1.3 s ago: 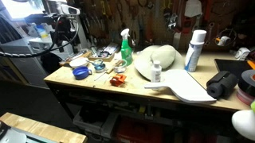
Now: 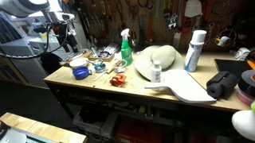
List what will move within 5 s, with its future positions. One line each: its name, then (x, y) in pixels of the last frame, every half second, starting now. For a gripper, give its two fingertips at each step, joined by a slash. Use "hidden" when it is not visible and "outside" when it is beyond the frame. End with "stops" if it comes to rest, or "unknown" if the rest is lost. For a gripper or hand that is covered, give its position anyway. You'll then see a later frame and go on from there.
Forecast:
teal spoon: (94, 63) (94, 63) (94, 63) (94, 63) (94, 63) (94, 63) (94, 63) (94, 63) (94, 63) (95, 63) (96, 59)
gripper: (77, 52)/(69, 52) (77, 51)/(70, 51) (79, 54)/(74, 53) (80, 63)/(80, 61) (81, 64)/(81, 62) (82, 68)/(83, 65) (88, 66)/(89, 62) (88, 65)/(88, 61) (90, 67)/(89, 63) (92, 65)/(91, 64) (91, 61)/(91, 61)

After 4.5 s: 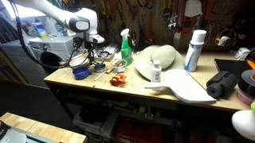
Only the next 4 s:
teal spoon: (95, 63) (96, 58) (91, 46) (75, 46) (70, 48) (69, 53) (69, 59) (71, 62) (75, 64)
gripper: (92, 65)/(91, 64) (91, 61)/(91, 61) (89, 53)/(88, 53) (69, 47)/(68, 47) (63, 49)/(63, 49) (61, 53)/(61, 53) (60, 60)/(59, 60) (64, 64)/(64, 64) (66, 64)/(64, 63)

